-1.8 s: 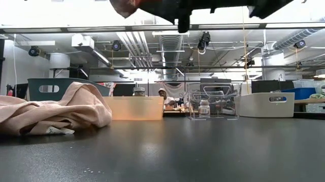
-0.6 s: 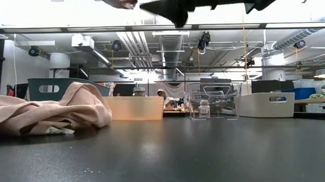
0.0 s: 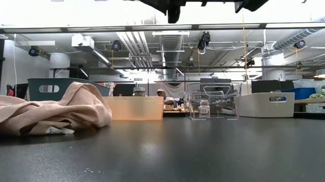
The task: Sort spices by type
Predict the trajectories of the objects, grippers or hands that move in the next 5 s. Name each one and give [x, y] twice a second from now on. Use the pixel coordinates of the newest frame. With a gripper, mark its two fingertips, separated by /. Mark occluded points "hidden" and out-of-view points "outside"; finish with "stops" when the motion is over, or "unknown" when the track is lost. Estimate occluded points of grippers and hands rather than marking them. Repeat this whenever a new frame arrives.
orange taco seasoning packet: hidden hidden [142, 14] [149, 23] [155, 31] [158, 36] [162, 46] [166, 53] [167, 51] [164, 50] [160, 46]
left gripper: outside outside outside outside [153, 17]/[145, 27] [153, 13]/[146, 20] [149, 13]/[145, 16] [148, 25]/[145, 32] [151, 28]/[147, 36] [154, 26]/[149, 32] [158, 24]/[152, 28]
right gripper: [129, 0]/[131, 0] [135, 9]/[137, 6] [141, 19]/[143, 14] [148, 30]/[150, 25] [155, 41]/[157, 36] [158, 47]/[161, 42] [165, 57]/[167, 51] [168, 64]/[170, 59] [167, 64]/[168, 59] [166, 62]/[167, 57] [161, 56]/[165, 51]

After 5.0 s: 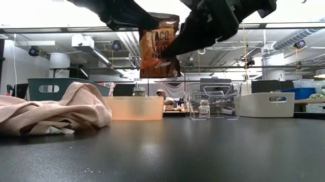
orange taco seasoning packet: [159, 46] [112, 93] [102, 116] [102, 116] [102, 116] [102, 116] [102, 116] [102, 116] [102, 116] [105, 116] [115, 118]
left gripper: [158, 24]/[152, 27] [118, 29]/[117, 31] [110, 25]/[108, 27] [114, 53]/[112, 54] [106, 101]/[102, 99] [116, 115]/[109, 111] [118, 118]/[112, 114] [113, 114]/[109, 111] [112, 120]/[108, 117] [116, 121]/[113, 118] [127, 121]/[125, 119]
right gripper: [161, 55]/[165, 51] [169, 51]/[168, 48] [175, 67]/[174, 65] [178, 74]/[177, 72] [176, 72]/[175, 69] stops

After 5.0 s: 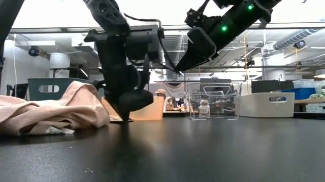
orange taco seasoning packet: [114, 118] [125, 119] [126, 119] [135, 119] [140, 120] stops
left gripper: [126, 122]/[124, 120] [138, 114]/[136, 113] [129, 121]/[127, 119] [141, 118]/[139, 117] [142, 101]/[141, 99] [143, 104]/[145, 102] [142, 129]/[147, 126] [143, 129]/[148, 126] [139, 122]/[143, 118] [136, 114]/[138, 111] [136, 111]/[138, 109]
right gripper: [176, 71]/[174, 69] [177, 72]/[175, 69] [179, 74]/[177, 72] [186, 73]/[185, 70] [201, 54]/[199, 50] [209, 54]/[207, 51] [208, 53]/[206, 50] [200, 51]/[198, 47] [189, 75]/[187, 69] [178, 100]/[177, 91] [166, 117]/[165, 106]

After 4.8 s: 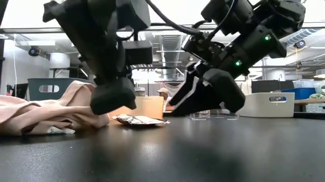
orange taco seasoning packet: [140, 120] [142, 120] [143, 120] [159, 111] [167, 98] [163, 89] [162, 87] [163, 44] [159, 11] [159, 7] [161, 11]
left gripper: [134, 109]/[135, 107] [140, 115]/[142, 112] [144, 118]/[147, 116] [151, 94]/[154, 92] [156, 79]/[160, 76] [156, 86]/[160, 82] [158, 91]/[159, 87] [160, 44]/[159, 41] [156, 6]/[154, 6] [154, 1]/[152, 0] [150, 1]/[148, 1]
right gripper: [171, 114]/[170, 104] [158, 121]/[157, 110] [151, 124]/[151, 116] [167, 111]/[167, 105] [175, 92]/[175, 86] [169, 78]/[170, 73] [170, 59]/[171, 51] [181, 27]/[181, 22] [172, 24]/[171, 11] [158, 25]/[158, 15] [154, 29]/[155, 27]

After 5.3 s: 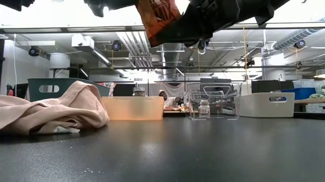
orange taco seasoning packet: [160, 17] [159, 18] [150, 17] [137, 12] [136, 25] [118, 39] [85, 48] [68, 61] [62, 75] [56, 88] [55, 93]
left gripper: [142, 0]/[141, 2] [152, 1]/[142, 3] [144, 1]/[134, 5] outside [135, 21]/[130, 23] [117, 27]/[113, 28] [85, 38]/[82, 37] [69, 52]/[65, 51] [63, 67]/[59, 66] [58, 82]/[53, 81] [59, 86]/[50, 85]
right gripper: [155, 38]/[154, 37] [156, 41]/[153, 49] [162, 46]/[161, 47] [173, 44]/[172, 38] [179, 45]/[176, 39] [177, 52]/[174, 47] [175, 53]/[172, 48] stops

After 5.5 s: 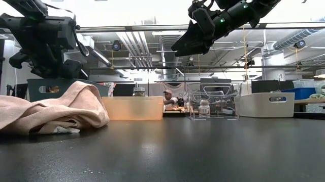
left gripper: [62, 87]/[49, 86] [74, 74]/[59, 72] [87, 51]/[77, 50] [98, 28]/[94, 32] outside outside outside outside outside outside outside
right gripper: [176, 56]/[171, 49] [175, 54]/[170, 47] [173, 50]/[170, 42] [172, 47]/[170, 38] stops

